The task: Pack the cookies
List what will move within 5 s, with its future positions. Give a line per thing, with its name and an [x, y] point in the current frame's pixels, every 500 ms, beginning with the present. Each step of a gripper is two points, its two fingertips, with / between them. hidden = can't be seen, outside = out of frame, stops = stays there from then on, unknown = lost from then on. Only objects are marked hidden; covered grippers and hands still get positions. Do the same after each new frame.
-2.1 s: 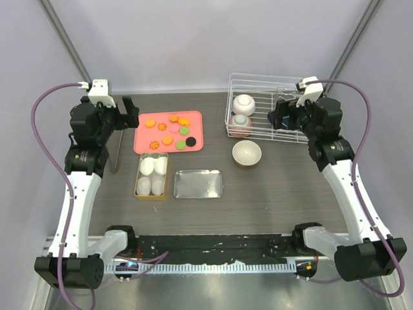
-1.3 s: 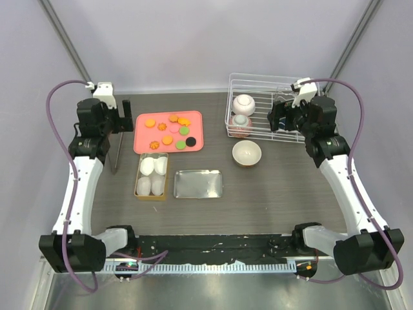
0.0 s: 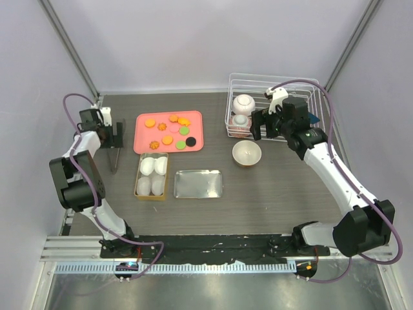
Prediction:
metal tongs: [115, 144] [115, 144] [115, 144] [115, 144] [115, 144] [116, 144] [117, 143] [117, 138] [116, 133] [121, 126] [132, 125]
robot's left gripper: [99, 145]/[121, 144] [102, 147]/[122, 146] [104, 150]/[123, 149] [104, 150]/[123, 150] [104, 151]/[122, 152] [107, 151]/[121, 152] [113, 153]/[122, 153] [110, 145]/[120, 144] [108, 141]/[119, 140] [108, 130]/[120, 131] [127, 129]/[139, 131]

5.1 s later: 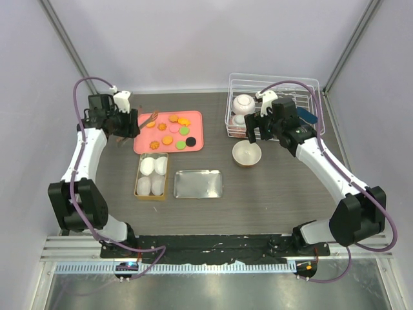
metal tongs: [135, 125] [136, 127] [138, 129] [140, 130] [140, 131] [139, 132] [135, 131] [133, 149] [132, 171] [132, 177] [132, 179]
round orange cookie: [150, 123] [150, 123] [150, 123] [150, 123] [149, 122] [148, 123] [146, 118] [147, 133] [147, 153] [146, 160] [146, 163]
robot's left gripper: [127, 129]/[139, 131] [129, 131]/[140, 133] [131, 133]/[142, 135] [131, 133]/[142, 135] [132, 135]/[143, 137] [134, 137]/[142, 138] [129, 131]/[137, 132] [126, 153]/[134, 155] [127, 175]/[135, 178] [126, 179]/[133, 182] [126, 180]/[133, 183]

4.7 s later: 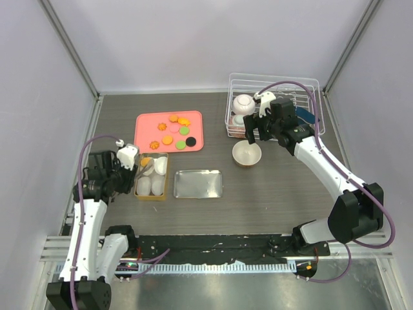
metal tongs: [132, 178] [132, 179] [132, 180] [129, 164] [138, 142] [149, 131] [151, 128] [150, 128] [150, 130] [150, 133] [150, 137]
robot's left gripper: [125, 180]/[133, 183] [125, 180]/[134, 184] [124, 179]/[135, 184] [121, 166]/[133, 170] [130, 143]/[141, 147] [140, 135]/[150, 139] [142, 130]/[152, 134] [141, 131]/[151, 135] [142, 133]/[152, 136] [142, 136]/[152, 139] [141, 139]/[151, 142]

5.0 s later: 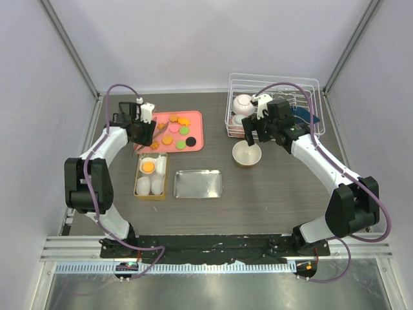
metal tongs: [150, 137] [149, 138] [149, 138] [147, 135] [139, 146] [132, 171] [127, 189] [125, 197] stops
orange swirl cookie: [162, 127] [162, 127] [162, 127] [159, 121] [155, 130] [152, 156] [146, 176] [142, 182] [142, 185] [142, 186] [143, 189]
robot's left gripper: [141, 139]/[151, 142] [142, 140]/[151, 143] [144, 142]/[151, 144] [142, 136]/[148, 138] [132, 144]/[139, 147] [126, 175]/[133, 179] [120, 192]/[127, 197] [118, 199]/[125, 203] [119, 200]/[126, 204] [119, 198]/[127, 203] [118, 197]/[128, 203]

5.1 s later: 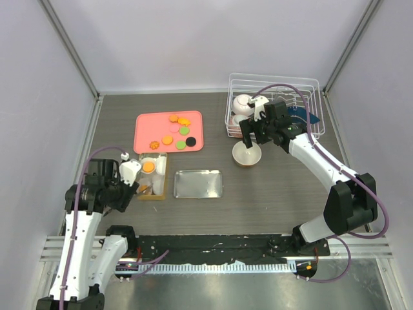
metal tongs: [126, 198] [126, 175] [144, 138] [147, 138] [149, 139] [152, 140] [152, 142] [152, 143] [145, 150] [139, 157] [136, 171]
round orange cookie: [167, 139] [167, 139] [167, 139] [167, 139] [167, 139] [167, 139] [167, 139] [166, 139] [161, 142] [156, 145] [155, 160]
robot's left gripper: [117, 196]/[128, 202] [118, 174]/[130, 180] [136, 141]/[146, 145] [142, 137]/[152, 141] [144, 140]/[154, 143] [144, 144]/[154, 148] [144, 145]/[154, 149] [145, 147]/[152, 150] [141, 138]/[148, 141] [133, 152]/[141, 155] [129, 181]/[136, 185]

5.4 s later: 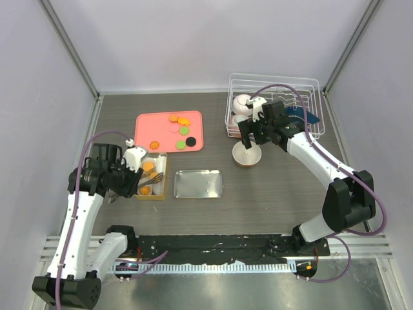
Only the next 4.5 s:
round orange cookie: [154, 176] [156, 178] [157, 179] [157, 177] [156, 174] [157, 174] [158, 175] [160, 176] [160, 177] [162, 181]

